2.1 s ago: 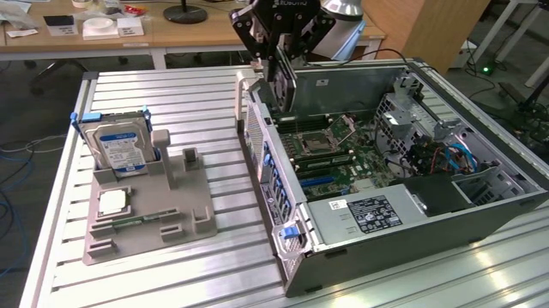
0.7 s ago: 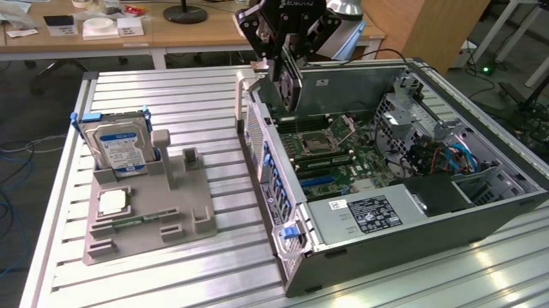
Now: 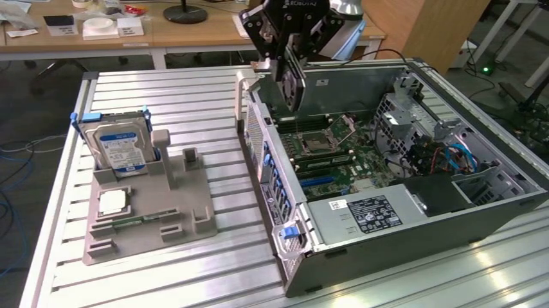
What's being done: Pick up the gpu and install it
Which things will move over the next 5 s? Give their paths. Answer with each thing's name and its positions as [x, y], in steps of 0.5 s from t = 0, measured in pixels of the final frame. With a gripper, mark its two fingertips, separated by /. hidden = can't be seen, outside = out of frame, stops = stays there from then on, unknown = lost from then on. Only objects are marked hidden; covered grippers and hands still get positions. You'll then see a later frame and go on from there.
graphics card with black fan: [289, 74] [292, 74] [295, 74] [298, 74] [301, 73] [303, 73] [307, 73] [309, 73] [312, 73] [316, 72] [319, 72]
gripper: [289, 78]/[277, 79] [292, 78]/[280, 79] [294, 78]/[282, 79] [296, 77]/[285, 78] [299, 77]/[287, 78] [302, 77]/[290, 78] [305, 77]/[293, 78] [307, 77]/[296, 78] [310, 76]/[299, 77] [314, 76]/[302, 77] [317, 76]/[306, 77]

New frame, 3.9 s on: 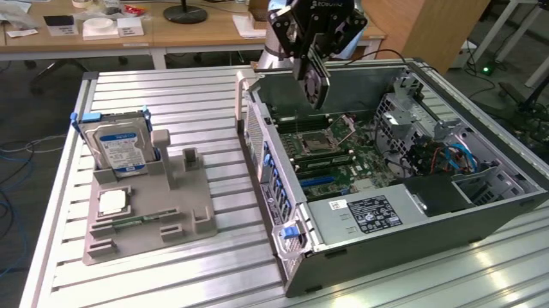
graphics card with black fan: [311, 73] [315, 72] [318, 72] [322, 72] [325, 71] [329, 71] [333, 71] [335, 71] [338, 70] [341, 70] [343, 70]
gripper: [310, 77]/[298, 77] [313, 76]/[302, 77] [316, 76]/[305, 77] [320, 76]/[309, 77] [323, 76]/[312, 76] [326, 75]/[315, 76] [330, 75]/[319, 76] [332, 75]/[321, 76] [335, 75]/[324, 76] [337, 75]/[326, 75] [339, 74]/[329, 75]

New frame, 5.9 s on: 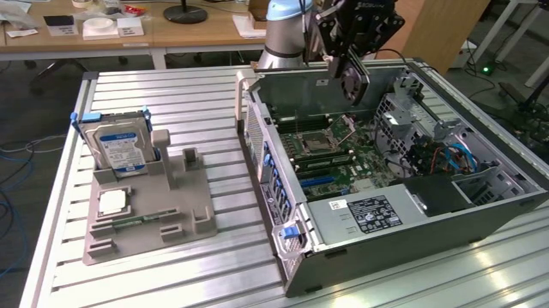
graphics card with black fan: [347, 69] [352, 69] [356, 69] [361, 68] [365, 68] [369, 68] [373, 68] [377, 68] stops
gripper: [345, 74]/[334, 75] [349, 74]/[338, 75] [353, 74]/[343, 74] [358, 73]/[348, 74] [363, 73]/[353, 74] [368, 73]/[358, 74] [373, 72]/[363, 73] [377, 72]/[368, 73] stops

